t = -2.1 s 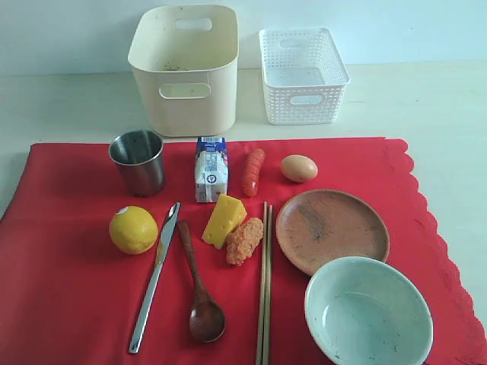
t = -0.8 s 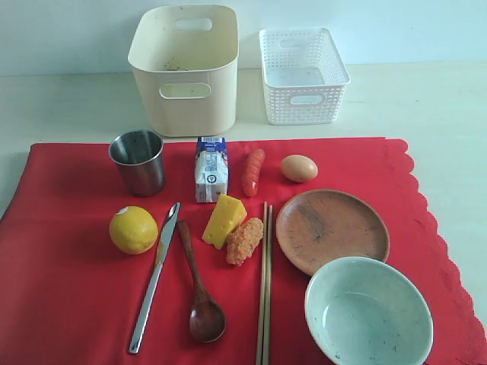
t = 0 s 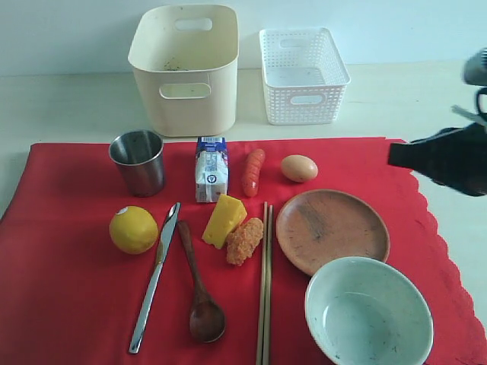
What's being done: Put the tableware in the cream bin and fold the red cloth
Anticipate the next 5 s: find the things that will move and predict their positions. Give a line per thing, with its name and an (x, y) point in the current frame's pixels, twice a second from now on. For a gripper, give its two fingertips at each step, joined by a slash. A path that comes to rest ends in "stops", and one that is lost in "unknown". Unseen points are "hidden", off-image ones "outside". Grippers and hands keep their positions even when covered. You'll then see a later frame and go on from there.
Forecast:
brown egg: (299, 168) (299, 168) (299, 168) (292, 113) (285, 58) (282, 21) hidden hidden (288, 71) (283, 67) (283, 67)
robot's right gripper: (411, 150)/(411, 150) (315, 163)/(349, 156) (279, 175)/(314, 160) (283, 178)/(310, 165) (269, 69)/(301, 56) (273, 58)/(301, 51) (274, 81)/(301, 75) (303, 36)/(325, 31) (348, 39)/(348, 39) (275, 108)/(275, 108) (201, 169)/(230, 152)

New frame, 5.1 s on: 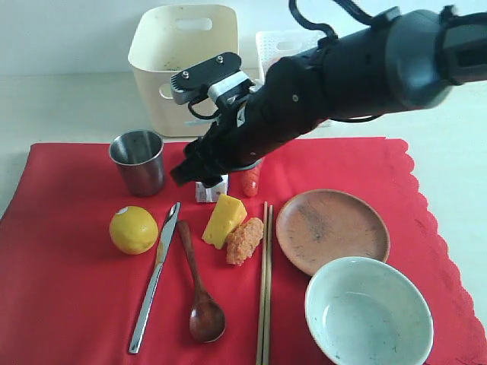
blue and white milk carton: (212, 170) (212, 169) (213, 169) (228, 143) (270, 72) (303, 31) (301, 43) (295, 55) (290, 69) (283, 86) (283, 85)
robot's right gripper: (191, 174)/(229, 153) (188, 176)/(229, 157) (199, 181)/(228, 166) (194, 159)/(226, 146) (200, 60)/(238, 45) (291, 25)/(327, 16) (271, 41)/(301, 34) (281, 62)/(310, 58) (277, 56)/(313, 52) (280, 50)/(318, 47) (319, 23)/(355, 19)

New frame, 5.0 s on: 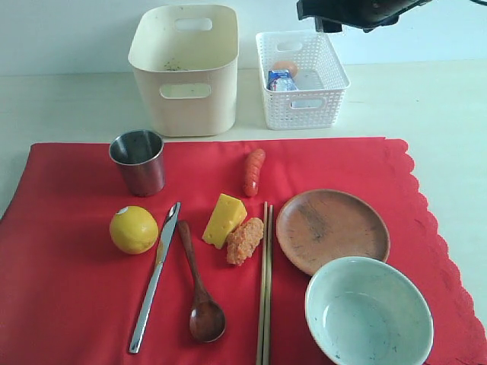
yellow lemon: (133, 230) (133, 230) (133, 230) (133, 230) (133, 230) (134, 230) (135, 226) (133, 210) (129, 170) (198, 112) (285, 58)
robot's right gripper: (319, 23)/(355, 19) (321, 29)/(321, 29) (231, 65)/(232, 65) (180, 150)/(180, 150) (156, 196)/(178, 180) (109, 221)/(154, 188) (112, 243)/(155, 211) (112, 239)/(150, 213) (100, 192)/(140, 159) (167, 92)/(206, 67) (258, 60)/(294, 44)

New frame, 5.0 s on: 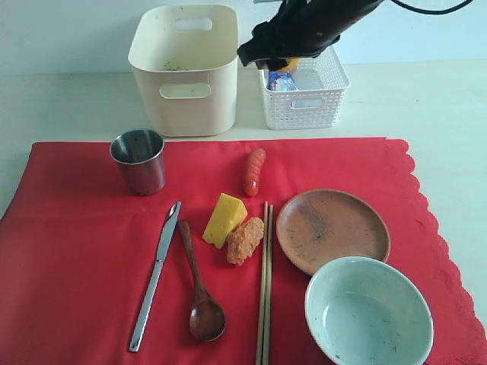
yellow lemon: (285, 58) (309, 67) (309, 78) (312, 80) (315, 96) (309, 100) (309, 100) (309, 100) hidden (309, 100) (309, 100)
fried chicken piece: (244, 240) (244, 240) (244, 240) (244, 240) (244, 240) (244, 240) (244, 240) (244, 240) (244, 240) hidden (258, 248)
robot's right gripper: (258, 60)/(294, 44) (289, 69)/(322, 60) (284, 76)/(316, 67) (280, 69)/(316, 60) (283, 61)/(325, 50) (342, 22)/(345, 22) (370, 58)/(370, 58) (309, 134)/(309, 134) (244, 188)/(244, 188) (224, 253)/(254, 207) (229, 270)/(252, 221)

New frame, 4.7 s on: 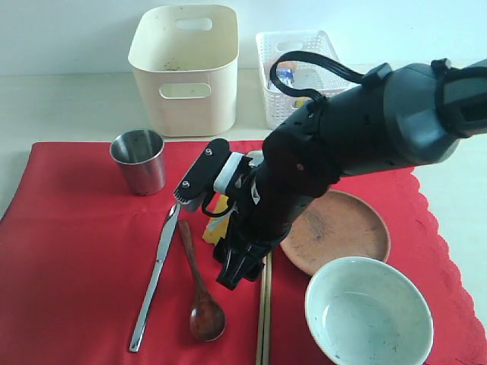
fried chicken piece: hidden (258, 248) (258, 248) (259, 247) (262, 242) (272, 213) (294, 149) (317, 85) (309, 63) (301, 66) (301, 73)
robot's right gripper: (229, 267)/(257, 219) (229, 270)/(251, 220) (227, 263)/(250, 214) (237, 255)/(265, 210) (244, 253)/(263, 221) (233, 219)/(257, 189) (237, 151)/(265, 120) (299, 65)/(332, 49) (293, 47)/(323, 37) (286, 54)/(315, 46) (287, 65)/(315, 57)

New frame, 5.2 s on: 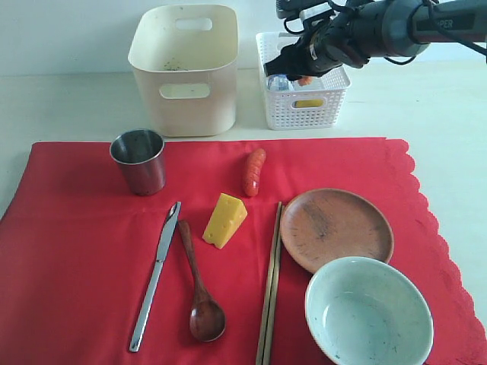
fried chicken piece: (302, 76) (310, 82) (317, 83) (323, 84) stops
red sausage: (253, 173) (253, 173) (253, 173) (253, 173) (253, 173) (253, 173) (253, 173) (253, 173) (255, 162) (258, 143) (261, 129)
robot's right gripper: (288, 66)/(316, 58) (286, 72)/(325, 60) (308, 37)/(358, 27) (265, 72)/(311, 66) (196, 107)/(241, 96) (194, 162)/(223, 144) (207, 173)/(227, 160) (200, 180)/(238, 153) (231, 173)/(271, 155) (243, 167)/(264, 161) (242, 125)/(263, 115)

